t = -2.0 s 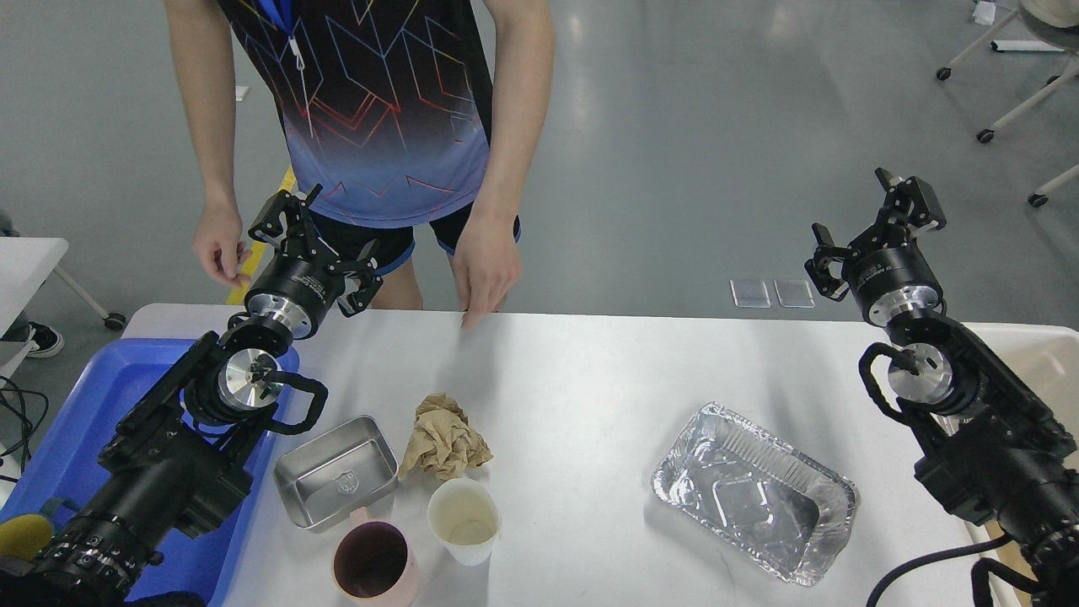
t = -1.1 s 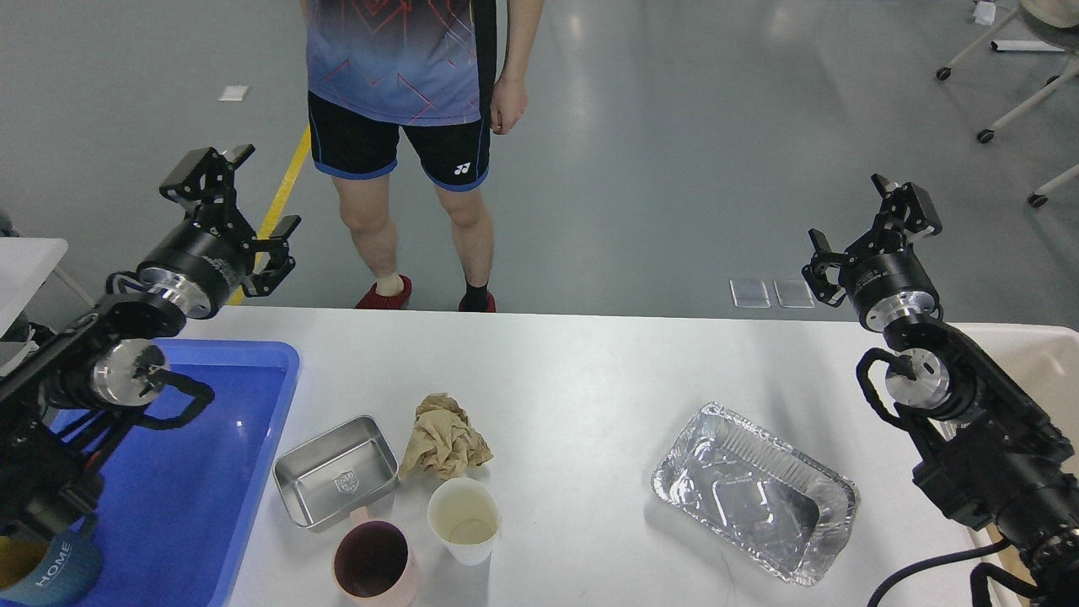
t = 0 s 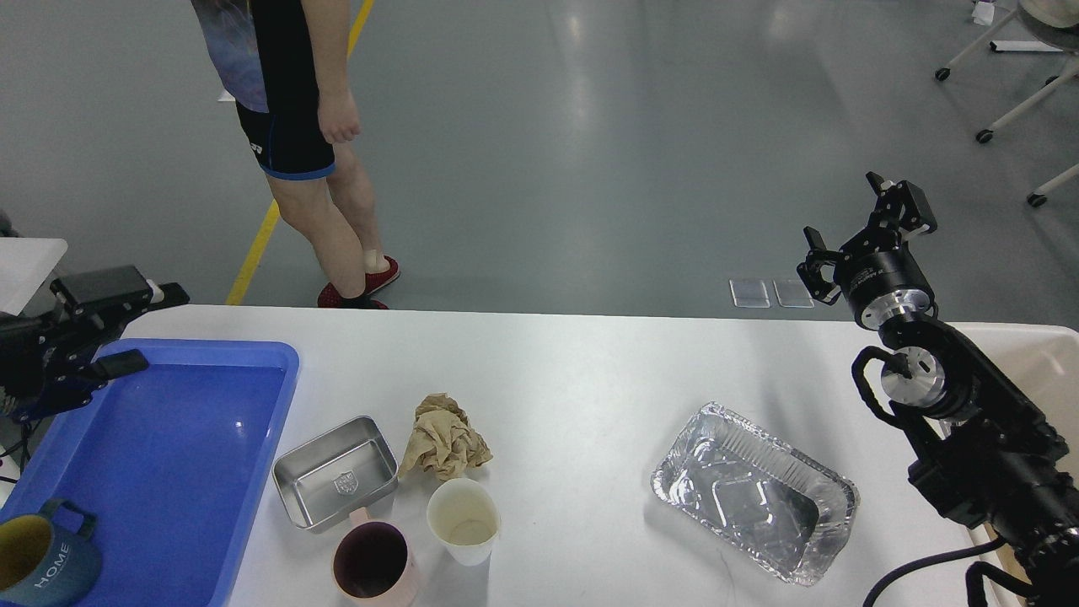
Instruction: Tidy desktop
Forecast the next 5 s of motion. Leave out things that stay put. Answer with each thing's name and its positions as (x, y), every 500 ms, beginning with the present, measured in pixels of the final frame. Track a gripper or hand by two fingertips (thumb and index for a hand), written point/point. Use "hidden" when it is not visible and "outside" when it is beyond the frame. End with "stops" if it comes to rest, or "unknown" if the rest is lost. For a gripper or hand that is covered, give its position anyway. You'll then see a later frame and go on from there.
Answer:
pink mug: (376, 563) (376, 563) (376, 563) (376, 563) (376, 563) (375, 563) (373, 563) (361, 559) (359, 545) (208, 470) (87, 425)
human hand on the right: (324, 135)/(334, 143) (234, 169)/(244, 179) (228, 170)/(241, 182) (238, 148)/(253, 160) (231, 128)/(246, 140) (213, 146)/(227, 158) (199, 161)/(211, 171) (236, 122)/(248, 131) (226, 45)/(241, 52) outside outside
robot's left gripper: (172, 310)/(130, 368) (181, 381)/(127, 429) (322, 495)/(266, 517) (371, 519)/(315, 532) (371, 532)/(317, 547) (373, 543)/(335, 555) (344, 546)/(328, 551) (330, 560)/(330, 560) (344, 549)/(344, 549) (135, 414)/(135, 414) (46, 428)/(44, 429)

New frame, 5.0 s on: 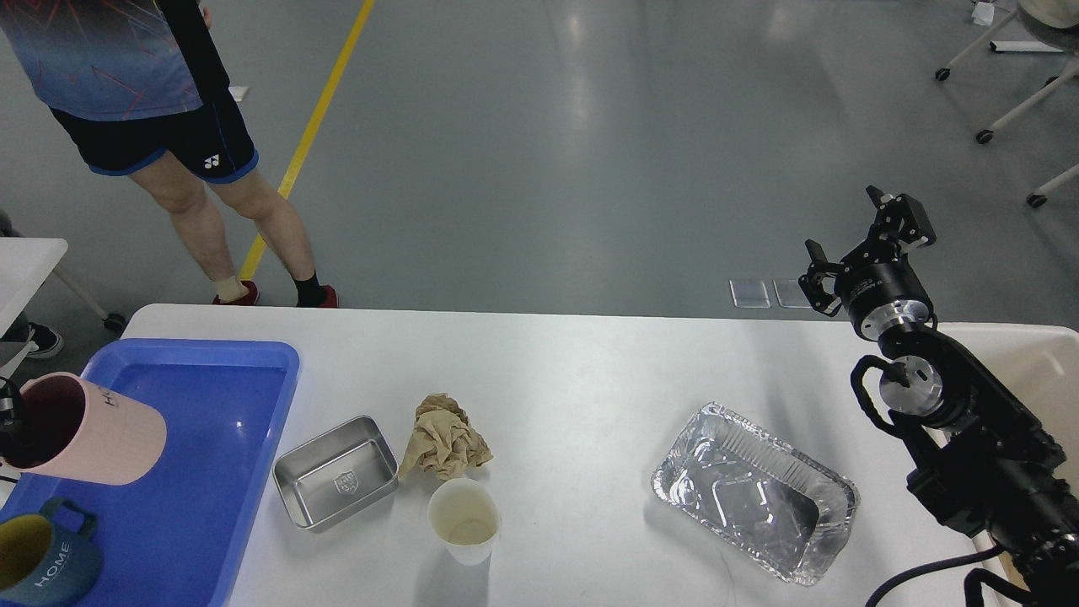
pink mug: (88, 430) (135, 502) (160, 545) (164, 553) stops
robot's left gripper: (46, 434)/(44, 435) (95, 516)/(93, 518) (134, 558)/(106, 574) (141, 524)/(84, 560) (130, 449)/(71, 479) (20, 337)/outside (247, 388)/(202, 420) (287, 469)/(242, 501) (307, 487)/(276, 510) (301, 496)/(286, 507) (306, 500)/(296, 508)
robot's right gripper: (870, 181)/(814, 231) (871, 191)/(816, 240) (872, 193)/(817, 242) (868, 191)/(813, 240) (864, 193)/(809, 241) (859, 194)/(804, 243) (853, 196)/(799, 244) (856, 197)/(801, 245) (856, 203)/(803, 251) stops

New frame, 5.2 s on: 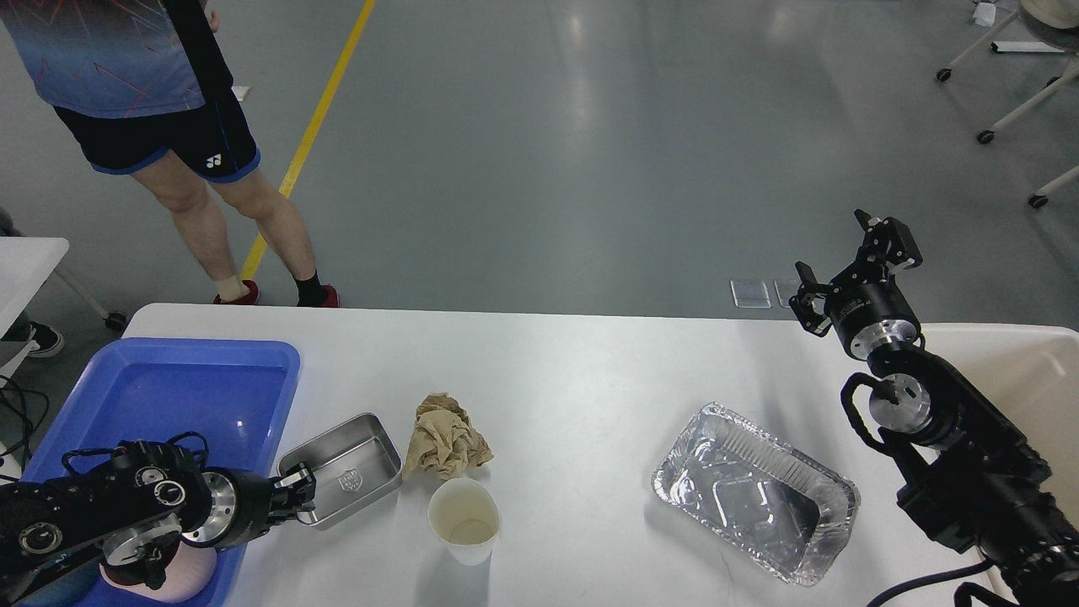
small steel tray: (341, 470) (280, 415) (139, 322) (48, 269) (100, 314) (161, 378) (165, 408) stops
human hand on the right: outside outside outside outside outside outside outside (197, 27)/(204, 37) (182, 34)/(189, 45) (163, 29)/(170, 40) (161, 25)/(171, 40)
robot's left gripper: (301, 504)/(301, 504) (272, 469)/(272, 469) (74, 339)/(74, 339) outside (26, 328)/(26, 329) (143, 426)/(142, 427) (125, 445)/(118, 454) (138, 429)/(102, 474) (190, 366)/(148, 413) (191, 302)/(139, 344) (150, 243)/(95, 285)

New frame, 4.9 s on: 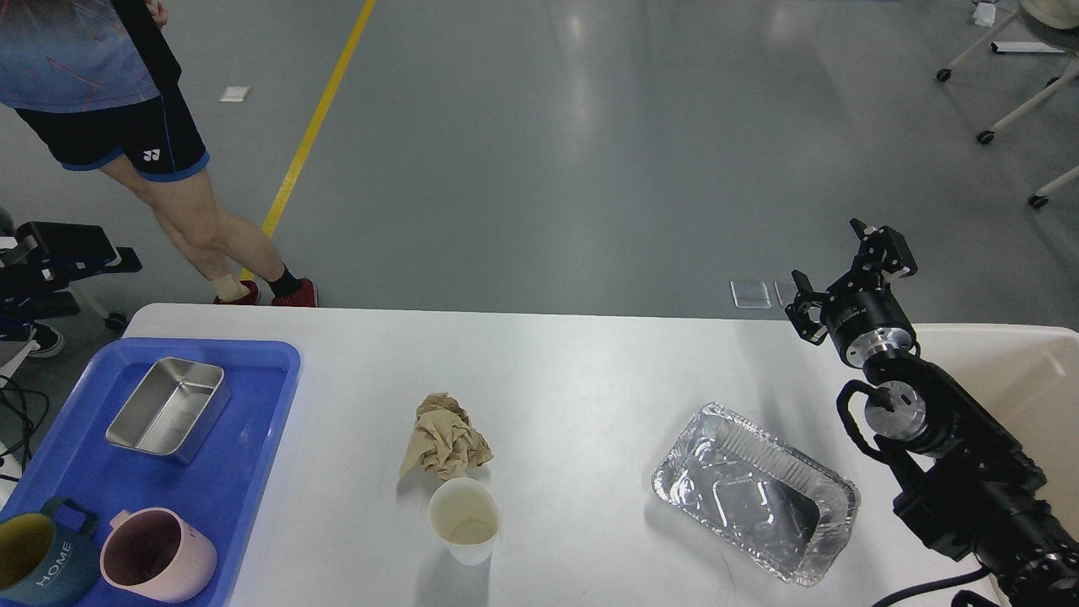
human hand on the right: (153, 15)/(162, 25) (175, 42)/(187, 66) outside outside outside outside outside (226, 132)/(239, 143) (197, 42)/(214, 51) outside outside
robot's left gripper: (132, 256)/(74, 297) (183, 229)/(133, 272) (195, 225)/(147, 269) (310, 215)/(280, 269) (358, 208)/(362, 273) (350, 188)/(369, 252) (322, 194)/(357, 250) (318, 214)/(360, 267) (314, 219)/(358, 271) (309, 230)/(353, 281) (310, 242)/(352, 293)
robot's right gripper: (853, 214)/(800, 262) (855, 214)/(802, 261) (854, 214)/(801, 261) (856, 215)/(803, 262) (856, 216)/(803, 263) (856, 215)/(803, 263) (853, 212)/(801, 259) (828, 267)/(833, 329) (932, 427)/(975, 492) (868, 468)/(914, 525) (830, 511)/(877, 561)

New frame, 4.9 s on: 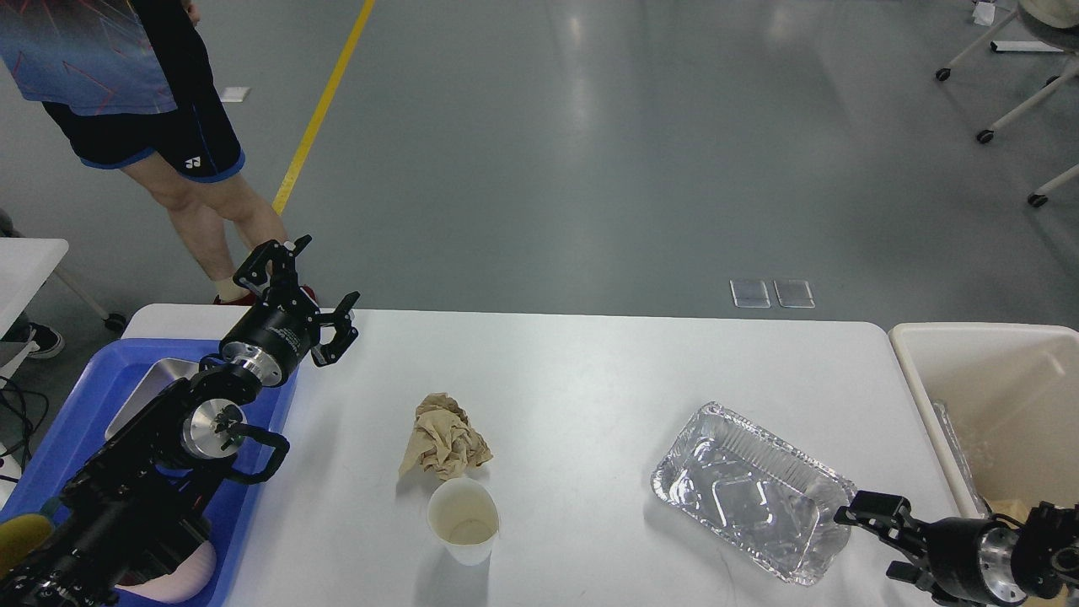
aluminium foil tray: (755, 492) (755, 492) (756, 479) (781, 435) (812, 399) (823, 369) (713, 369) (632, 361) (573, 357) stops
robot's left gripper: (309, 241)/(352, 292) (310, 246)/(352, 298) (309, 259)/(350, 310) (309, 260)/(350, 311) (312, 261)/(353, 312) (312, 267)/(352, 318) (317, 279)/(356, 330) (316, 286)/(354, 337) (323, 284)/(360, 335) (380, 323)/(384, 386) (249, 354)/(222, 419)
robot's right gripper: (837, 511)/(885, 562) (817, 531)/(817, 531) (809, 522)/(809, 522) (871, 436)/(871, 436) (970, 395)/(970, 395) (863, 390)/(863, 390) (760, 374)/(760, 374) (665, 367)/(665, 367) (642, 361)/(642, 361) (640, 365)/(640, 365) (643, 370)/(643, 370)

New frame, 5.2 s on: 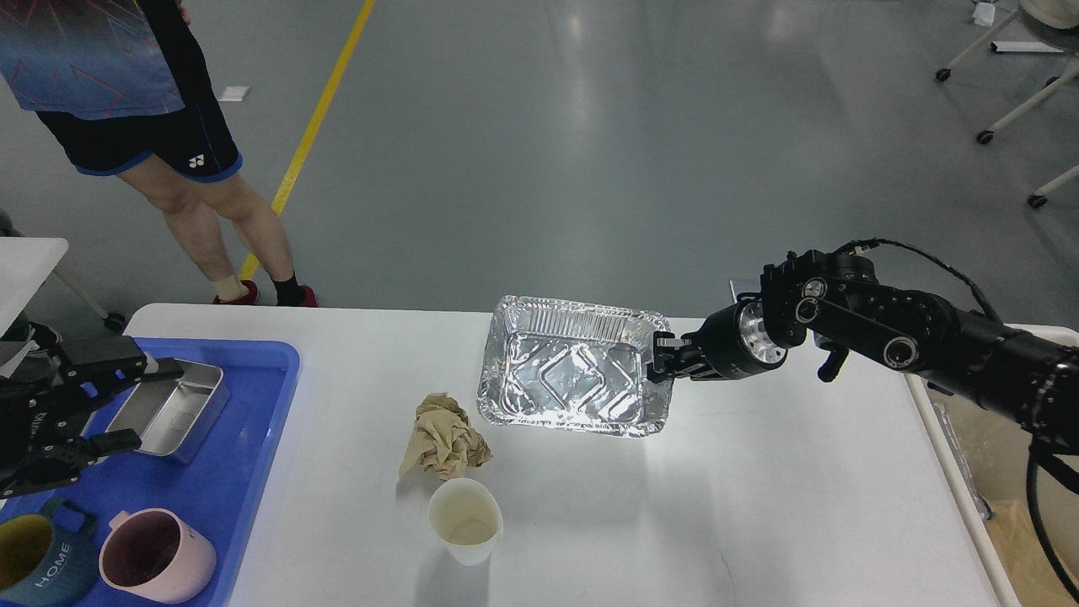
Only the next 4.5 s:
white paper cup: (465, 521) (465, 521) (465, 521) (465, 521) (465, 521) (465, 521) (445, 518) (417, 514) (333, 457) (230, 346)
robot's left gripper: (189, 366)/(151, 431) (129, 359)/(84, 424) (189, 376)/(145, 436) (362, 448)/(310, 480) (419, 475)/(370, 502) (451, 489)/(408, 512) (419, 533)/(418, 533) (408, 535)/(408, 535) (322, 464)/(322, 464) (191, 330)/(191, 330)

